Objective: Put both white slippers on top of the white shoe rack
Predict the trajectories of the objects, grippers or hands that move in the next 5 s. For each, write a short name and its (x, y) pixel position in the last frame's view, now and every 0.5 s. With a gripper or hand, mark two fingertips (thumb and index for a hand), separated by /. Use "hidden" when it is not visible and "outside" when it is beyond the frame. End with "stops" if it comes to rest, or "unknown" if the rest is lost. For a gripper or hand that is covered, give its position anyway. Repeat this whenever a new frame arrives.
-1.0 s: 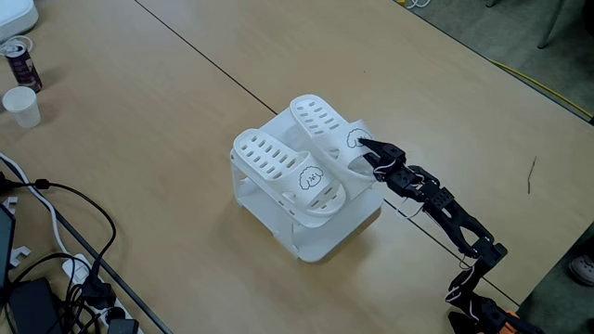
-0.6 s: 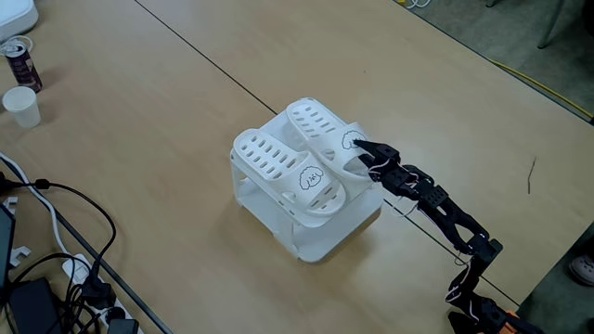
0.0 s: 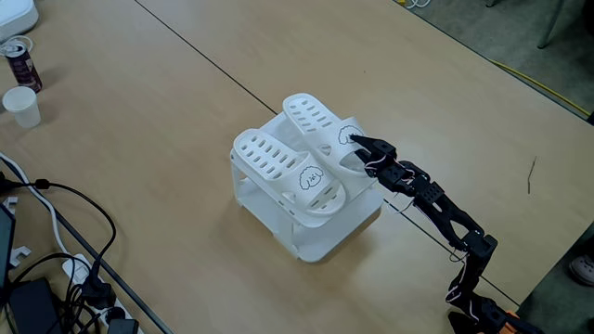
white slipper with dog print: (328, 135) (329, 140) (330, 143) (331, 144) (331, 144) (331, 144) (333, 145) (339, 150) stops
human hand: outside (581, 46)/(585, 52) (579, 45)/(583, 52) (576, 45)/(581, 51) (569, 44)/(575, 51) (558, 36)/(564, 43) (564, 40)/(569, 46) (553, 53)/(562, 60) (565, 55)/(573, 61) outside outside
gripper: (351, 139)/(351, 140) (351, 138)/(350, 146) (354, 142)/(353, 150) (353, 144)/(353, 152) (353, 144)/(353, 152) (354, 144)/(353, 155) (360, 146)/(358, 158) (375, 159)/(373, 171) (378, 158)/(376, 168) (392, 170)/(392, 171) (391, 187)/(391, 188)

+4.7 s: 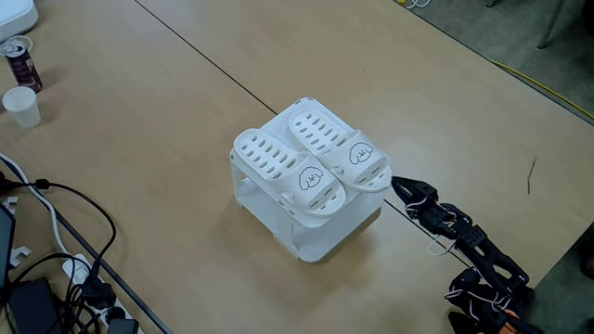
white slipper with dog print: (340, 150) (338, 148) (336, 146) (335, 145) (332, 142) stops
gripper: (392, 179)/(392, 180) (391, 187)/(391, 188) (384, 184)/(384, 185) (382, 184)/(382, 184) (378, 180)/(378, 181) (377, 179)/(377, 179) (387, 187)/(387, 188) (400, 194)/(400, 194) (462, 204)/(461, 204) (512, 238)/(511, 237) (530, 257)/(529, 257)

